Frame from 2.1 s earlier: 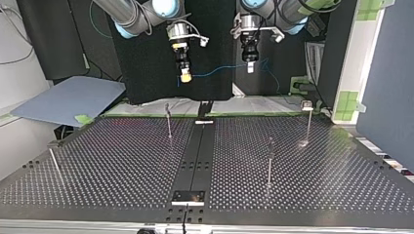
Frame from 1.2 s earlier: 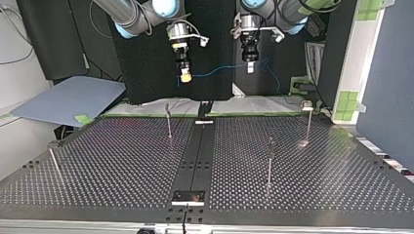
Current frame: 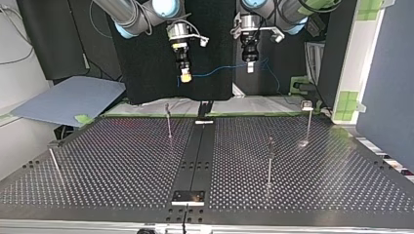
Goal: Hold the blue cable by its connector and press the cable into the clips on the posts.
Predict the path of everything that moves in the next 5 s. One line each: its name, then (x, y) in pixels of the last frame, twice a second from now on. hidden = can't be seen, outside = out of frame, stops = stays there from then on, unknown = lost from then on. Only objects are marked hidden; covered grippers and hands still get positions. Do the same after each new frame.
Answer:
robot's left gripper: (250, 71) (250, 71) (250, 71) (250, 71) (250, 71) (250, 71) (250, 71) (250, 71) (250, 71) (258, 73) (262, 74)
robot's right gripper: (187, 77) (187, 77) (187, 77) (187, 77) (187, 77) (187, 77) (187, 77) (187, 72) (187, 69) (189, 73) (192, 83)

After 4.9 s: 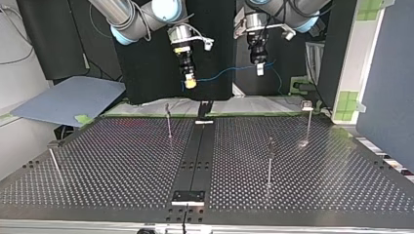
blue cable: (249, 72) (252, 80) (255, 87) (258, 94) (263, 98) (268, 101) (271, 102) (272, 104) (273, 107) (274, 111) (277, 114)
robot's left gripper: (260, 74) (266, 80) (268, 92) (271, 105) (277, 106) (290, 107) (304, 107) (299, 109) (303, 117) (301, 120) (304, 125)
robot's right gripper: (191, 81) (198, 91) (206, 97) (210, 102) (214, 110) (220, 113) (227, 115) (227, 117) (228, 120) (229, 123) (233, 122)

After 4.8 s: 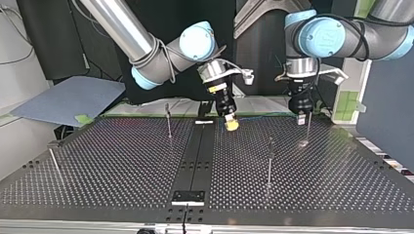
blue cable: (275, 112) (280, 115) (281, 115) (279, 116) (276, 120) (274, 125) (271, 127) (268, 128) (267, 129) stops
robot's left gripper: (302, 123) (324, 130) (327, 128) (316, 122) (309, 129) (308, 133) (302, 137) (298, 138) (294, 141) (292, 147) (290, 151)
robot's right gripper: (232, 122) (235, 124) (233, 126) (232, 129) (227, 132) (224, 134) (220, 138) (216, 140) (214, 142) (214, 146) (211, 147)

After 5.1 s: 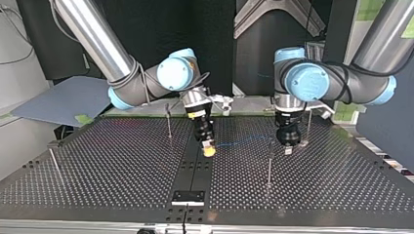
blue cable: (265, 132) (265, 139) (263, 140) stops
robot's left gripper: (289, 153) (290, 161) (291, 161) (293, 154) (291, 152) (287, 144) (284, 138) (274, 134) (270, 134) (268, 138) (269, 140)
robot's right gripper: (210, 148) (206, 151) (200, 154) (199, 154) (198, 154) (197, 153) (197, 153) (196, 154) (196, 154) (196, 153) (193, 155)

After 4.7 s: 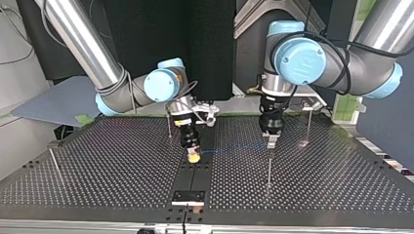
robot's left gripper: (269, 141) (264, 137) (255, 135) (257, 138) (258, 149) (255, 151) (253, 157) (252, 157) (251, 157) stops

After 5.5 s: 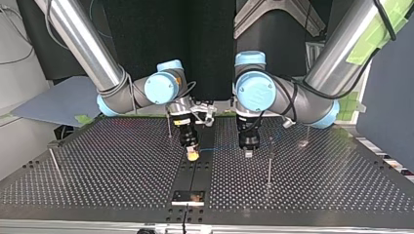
blue cable: (261, 140) (261, 140) (259, 137) (257, 133) (255, 129) (253, 126) (251, 123) (250, 120) (249, 118) stops
robot's left gripper: (249, 156) (244, 159) (233, 154) (225, 143) (215, 129) (210, 123) (204, 114) (200, 109) (201, 105) (203, 96) (199, 93)
robot's right gripper: (194, 152) (191, 151) (180, 142) (174, 128) (170, 125) (164, 119) (160, 110) (157, 100) (158, 92) (154, 99) (153, 97)

